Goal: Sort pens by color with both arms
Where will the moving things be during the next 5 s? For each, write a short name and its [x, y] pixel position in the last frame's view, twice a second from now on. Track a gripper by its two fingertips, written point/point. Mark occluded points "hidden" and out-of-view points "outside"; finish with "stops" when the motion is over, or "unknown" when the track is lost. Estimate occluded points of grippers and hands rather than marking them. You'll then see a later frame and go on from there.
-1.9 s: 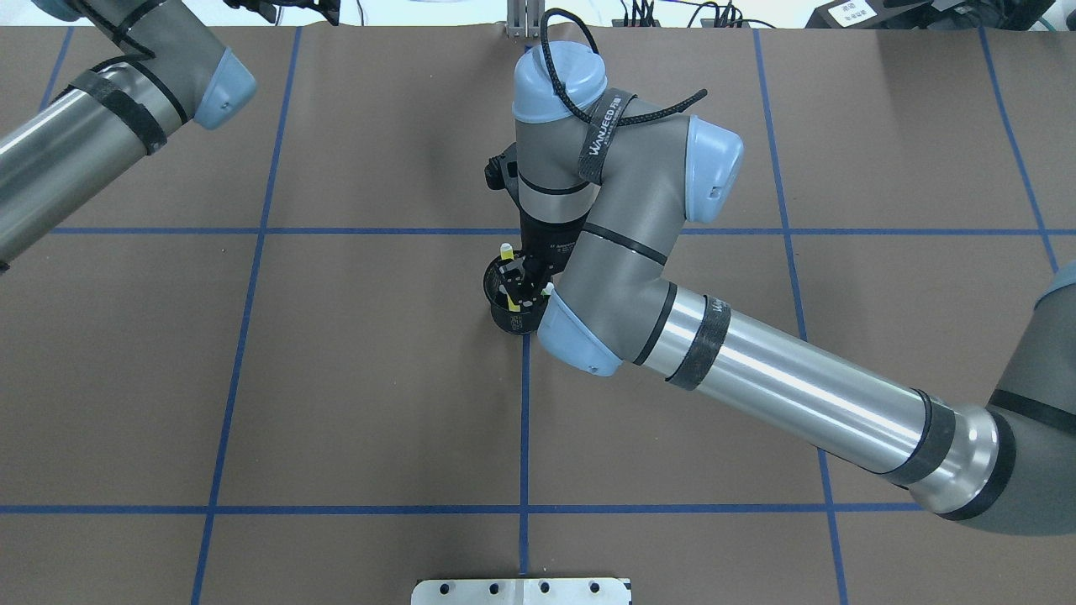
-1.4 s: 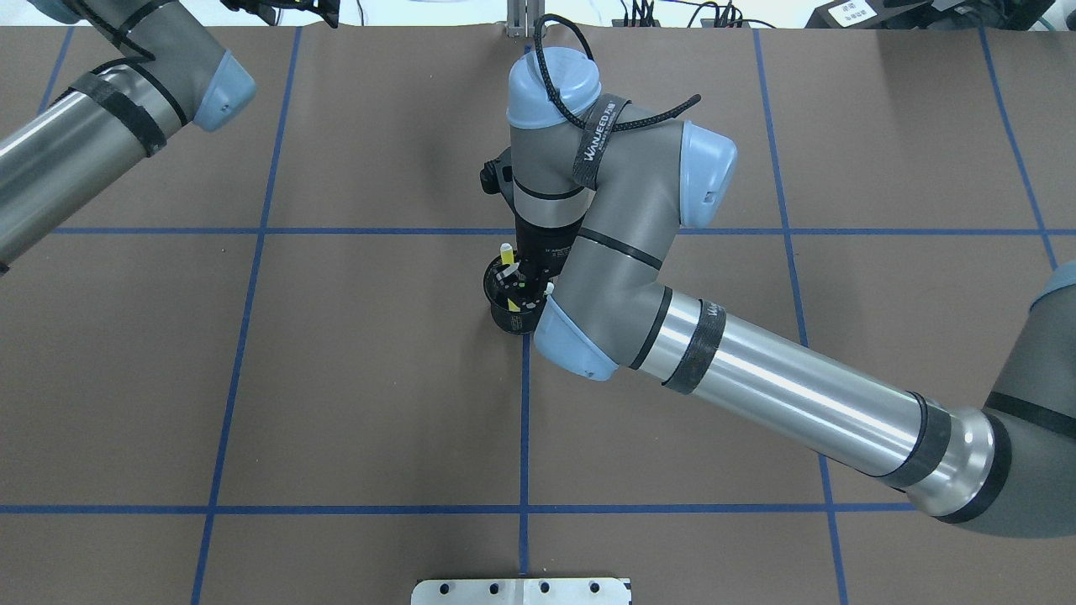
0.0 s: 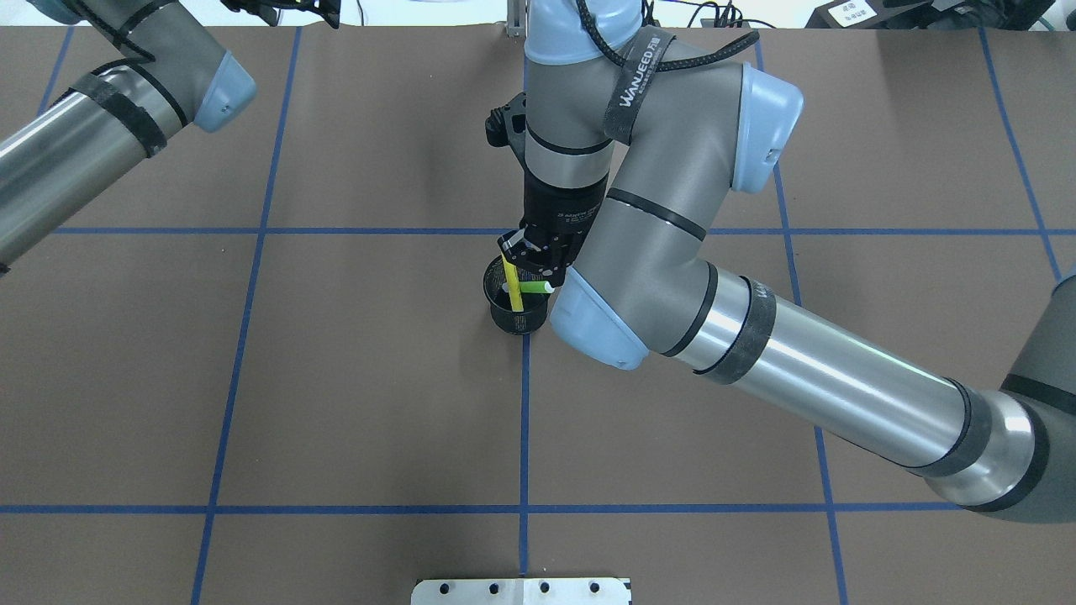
robot's right gripper: [553, 282]/[554, 282] [550, 284]/[567, 278] [535, 289]/[570, 276] [524, 295]/[557, 281] [528, 302]/[560, 289] [531, 303]/[560, 291] [531, 299]/[559, 287] [536, 298]/[552, 292] [539, 291]/[551, 286] [552, 273]/[565, 268] [533, 223]/[548, 221]

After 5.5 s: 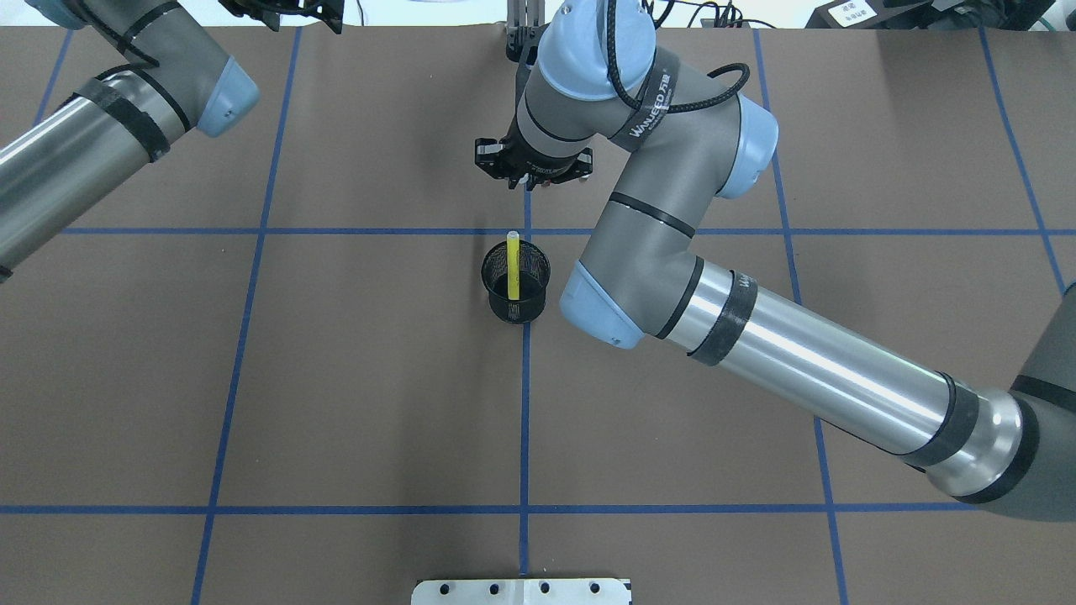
robot's left gripper: [280, 24]/[338, 27] [282, 31]/[339, 34] [285, 38]/[342, 41] [285, 38]/[342, 42] [286, 41]/[343, 45] [291, 39]/[348, 42] [330, 52]/[389, 49] [421, 123]/[490, 119] [480, 196]/[547, 194] [477, 226]/[537, 227] [495, 232]/[518, 233]
robot's right gripper: [514, 182]/[527, 183] [519, 158]/[531, 159] [515, 162]/[527, 163] [517, 166]/[528, 167] [514, 165]/[525, 166] [492, 153]/[540, 152] [527, 84]/[588, 86] [590, 54]/[652, 62] [625, 73]/[687, 83] [631, 82]/[692, 92] [631, 84]/[693, 93]

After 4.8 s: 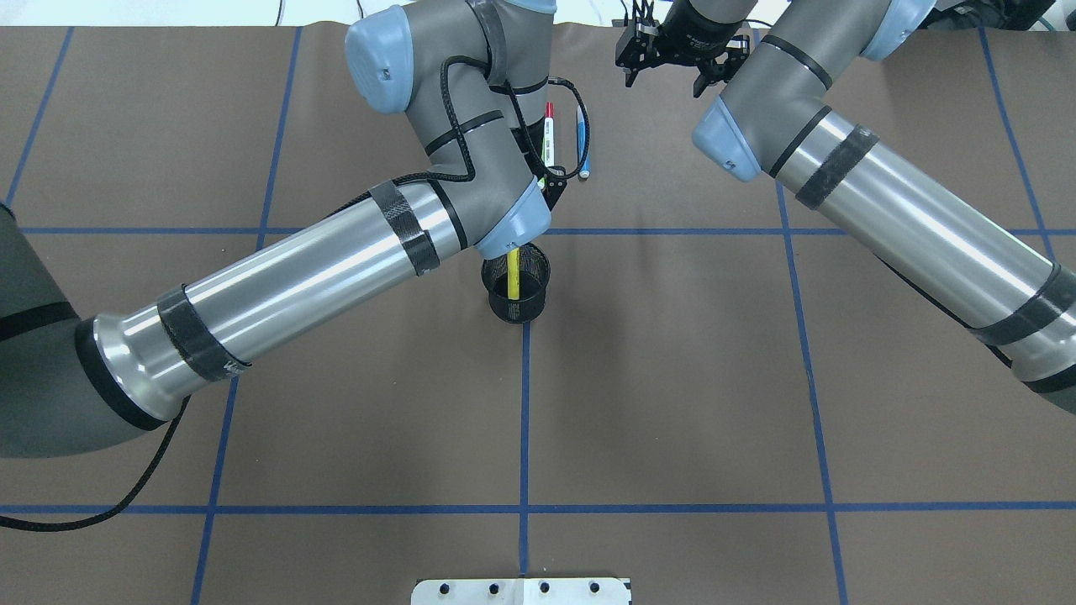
yellow marker: [513, 267] [513, 267] [513, 267] [513, 267] [513, 267] [513, 267] [513, 267] [511, 269] [510, 267] [481, 173] [452, 79]
robot's left gripper: [488, 231]/[525, 232] [497, 232]/[518, 233] [497, 234]/[519, 235] [500, 241]/[527, 242] [502, 244]/[523, 245] [497, 242]/[520, 243] [499, 242]/[517, 243] [506, 240]/[518, 241] [501, 224]/[516, 224] [459, 112]/[476, 112] [419, 13]/[436, 12]

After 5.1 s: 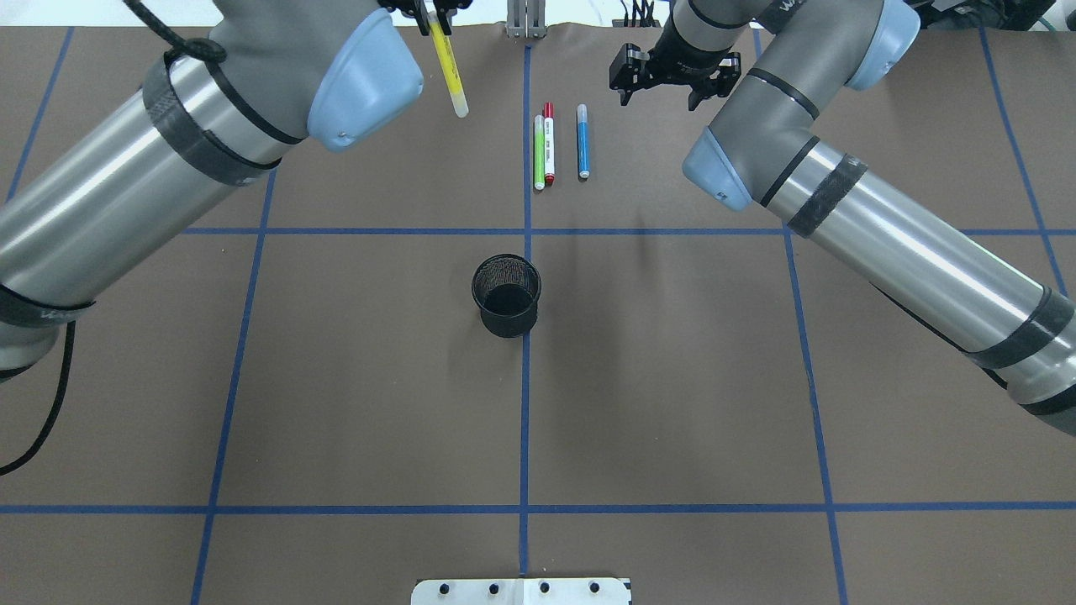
yellow marker: [447, 62] [444, 52] [442, 42] [445, 56] [466, 79] [485, 90] [494, 96] hidden hidden hidden hidden
robot's left gripper: [411, 2]/[427, 1] outside [425, 24]/[437, 19] [426, 58]/[436, 51] [453, 85]/[462, 79] [471, 85]/[480, 78] [477, 83]/[490, 73] [471, 92]/[523, 65] [468, 41]/[531, 24] [360, 11]/[431, 19] [247, 69]/[319, 97]
robot's right gripper: [627, 101]/[689, 105] [635, 106]/[696, 110] [640, 109]/[701, 114] [642, 109]/[703, 113] [643, 107]/[704, 112] [643, 107]/[704, 112] [643, 107]/[704, 112] [648, 108]/[709, 112] [655, 97]/[715, 100] [701, 67]/[762, 79] [749, 66]/[810, 80]

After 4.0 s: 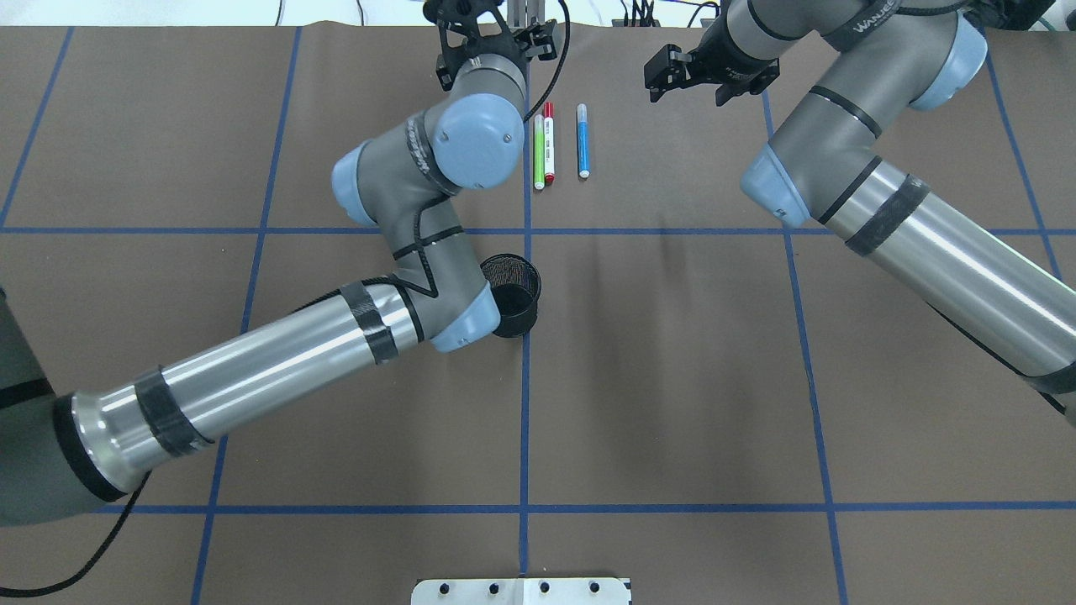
robot's left gripper: [470, 43]/[532, 25] [364, 11]/[434, 17] [249, 68]/[321, 95] [111, 83]/[182, 120] outside/[21, 133] outside outside outside stops
robot's right gripper: [655, 97]/[715, 101] [699, 68]/[760, 79] [748, 65]/[809, 80] [870, 62]/[931, 70] [1045, 126]/outside outside outside outside outside stops

